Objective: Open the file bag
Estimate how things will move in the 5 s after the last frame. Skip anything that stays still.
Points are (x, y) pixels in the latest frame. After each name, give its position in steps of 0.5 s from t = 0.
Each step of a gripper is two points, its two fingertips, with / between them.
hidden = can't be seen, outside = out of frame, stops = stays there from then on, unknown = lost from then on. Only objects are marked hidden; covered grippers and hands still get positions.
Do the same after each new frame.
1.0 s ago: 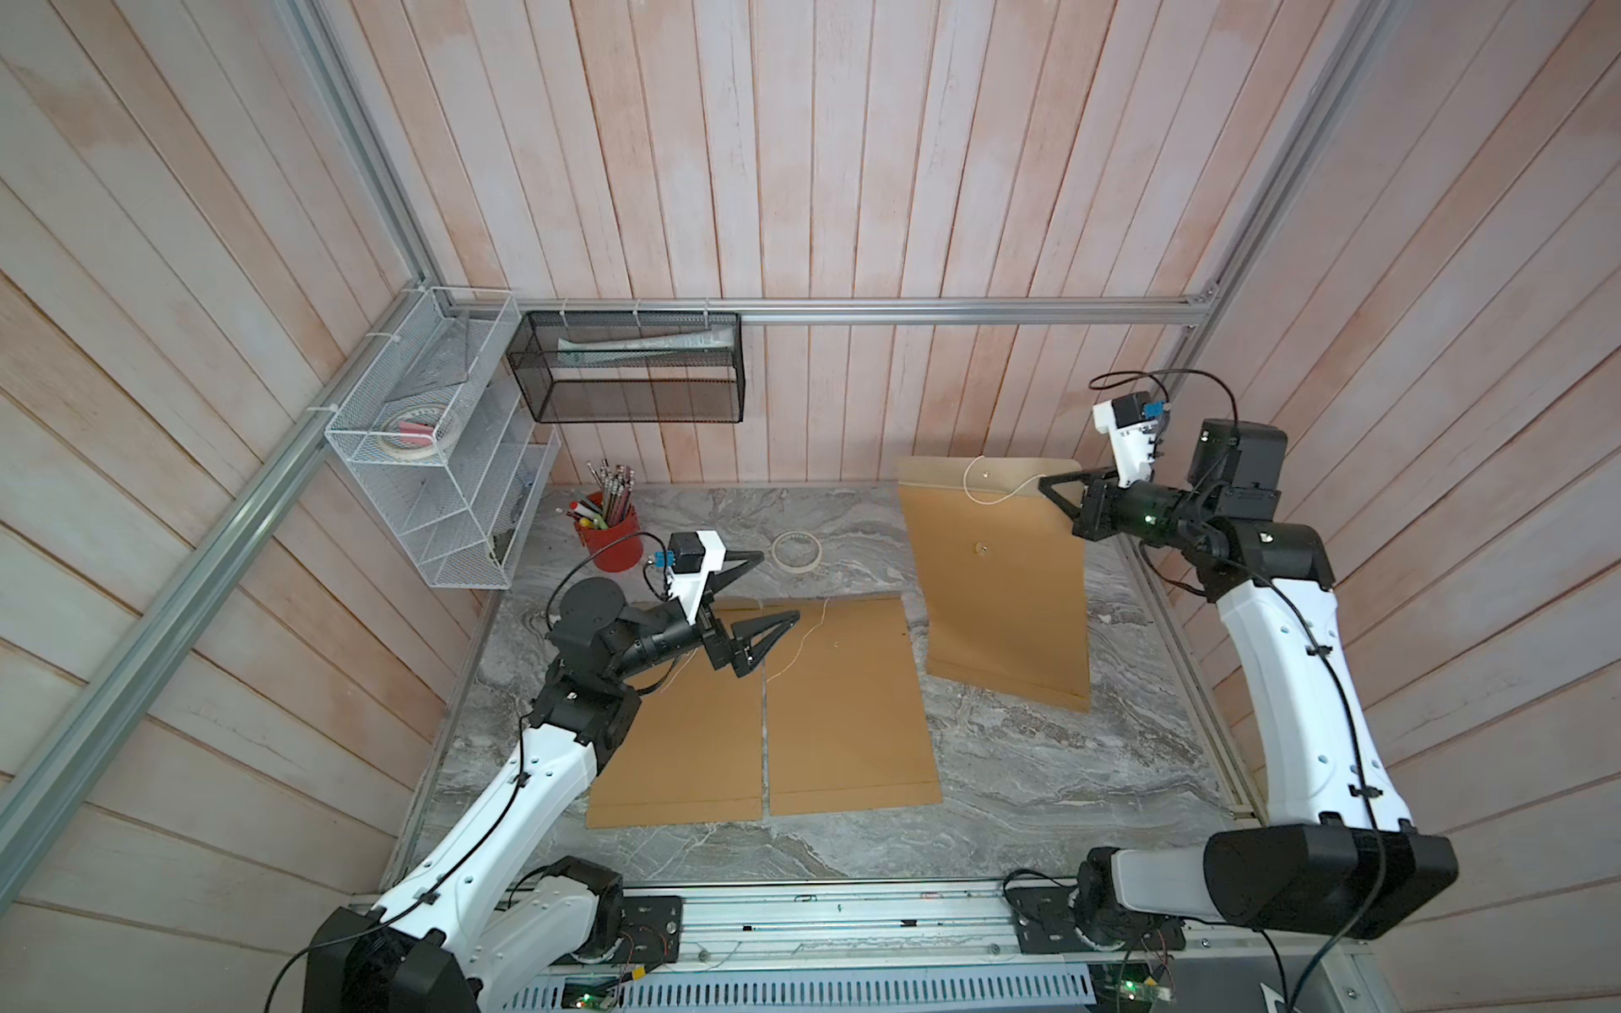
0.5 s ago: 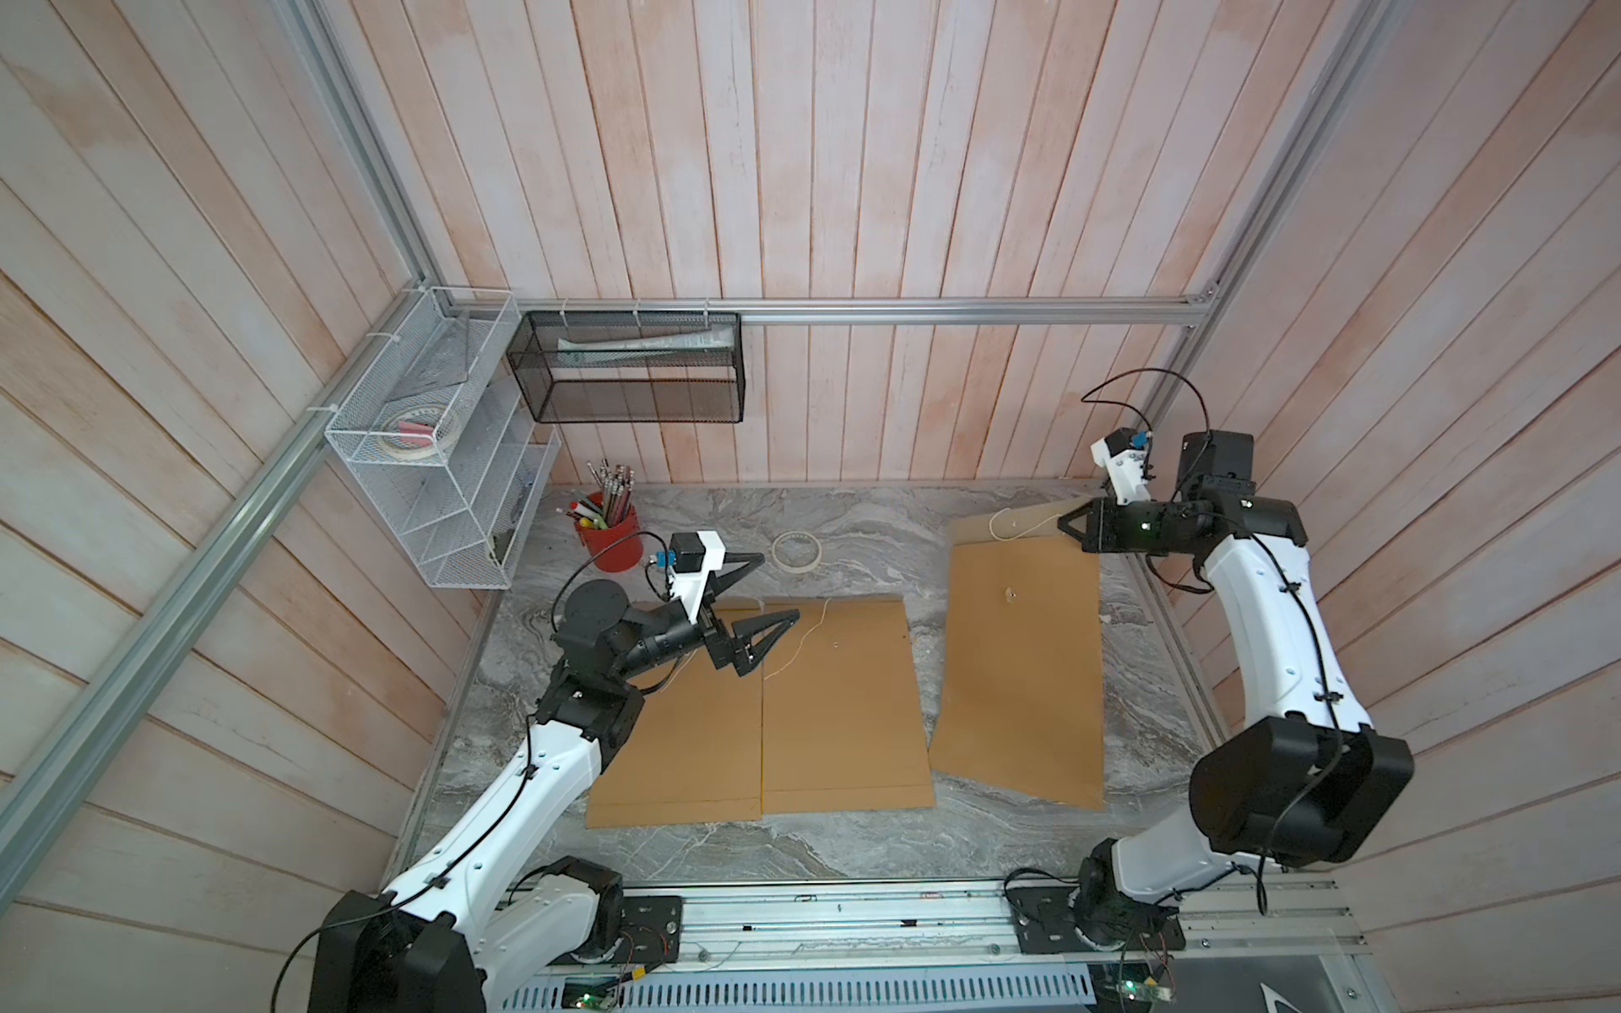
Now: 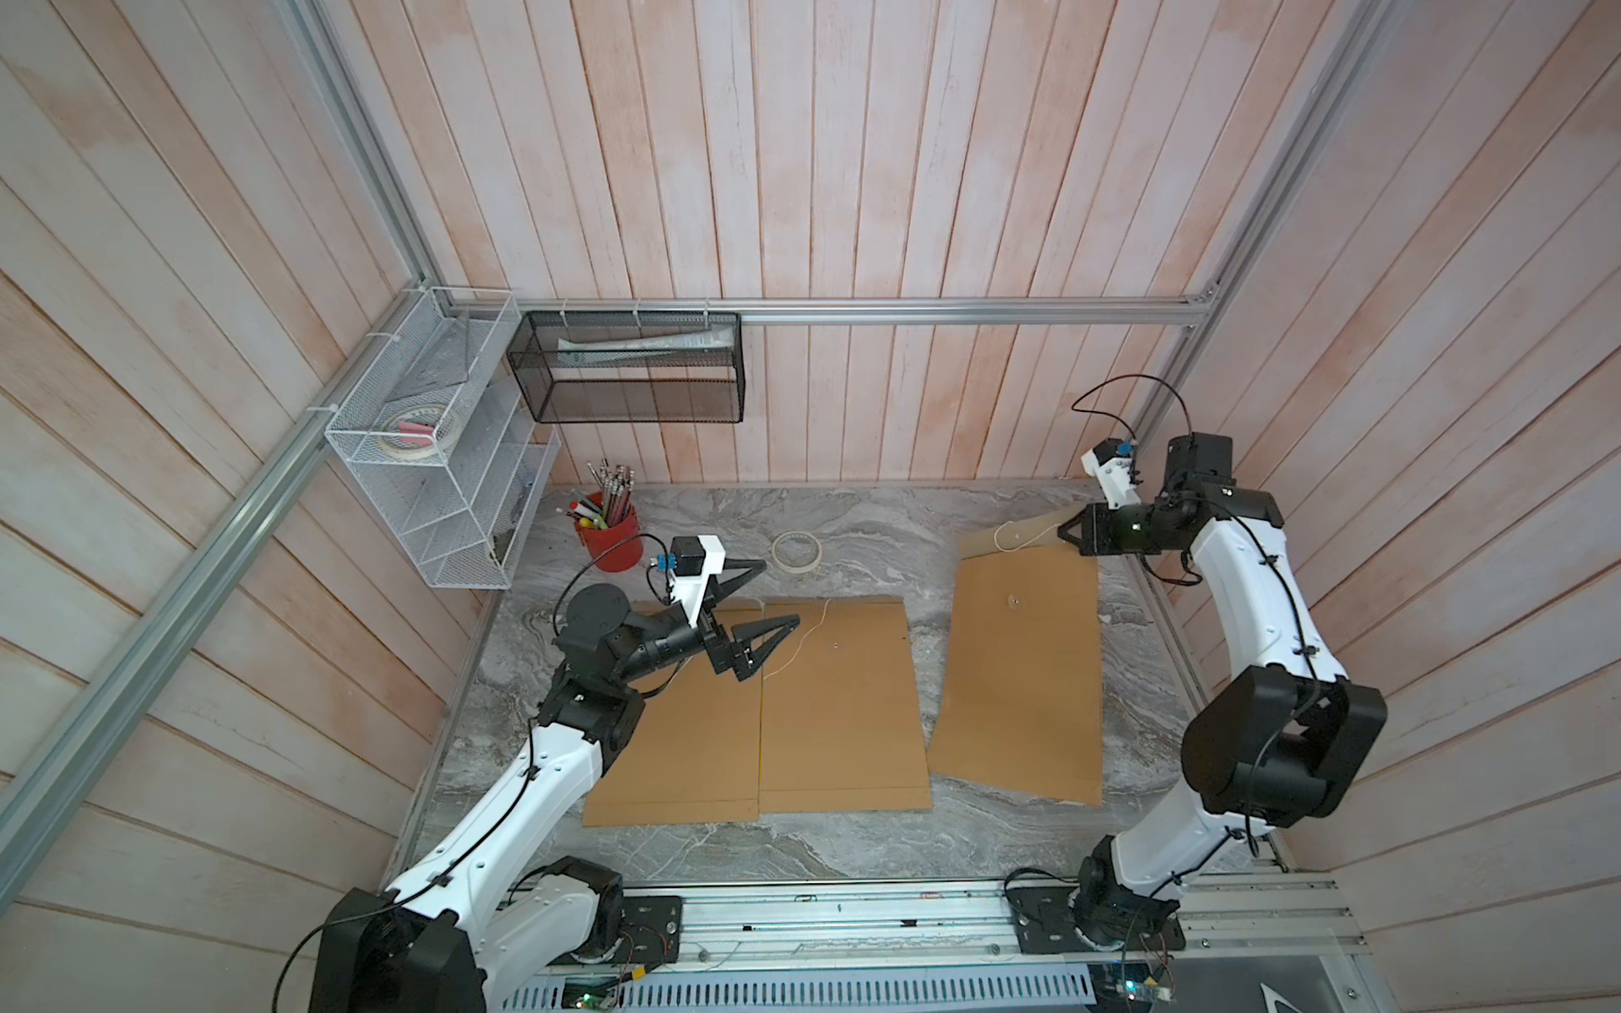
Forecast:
brown paper file bag: (1021, 661) (1023, 662) (1026, 664) (1014, 681) (998, 681) (998, 681) (998, 681) (999, 683) (1003, 700) stops
robot's left gripper: (765, 566)/(797, 619) (769, 570)/(799, 620) (772, 568)/(801, 615) (772, 565)/(800, 613) (768, 571)/(798, 611) (775, 598)/(802, 623) (758, 602)/(788, 624) (757, 602)/(788, 624) (753, 610)/(785, 631) (680, 592)/(735, 597) (582, 627)/(647, 615)
robot's right gripper: (1059, 533)/(1060, 533) (1073, 539)/(1074, 539) (1066, 534)/(1067, 534) (1055, 562)/(1076, 557) (1098, 549)/(1125, 544) (998, 588)/(1000, 588) (971, 581)/(973, 581) (970, 594)/(971, 594) (978, 617)/(979, 617) (998, 571)/(1038, 575) (1036, 623)/(1099, 636)

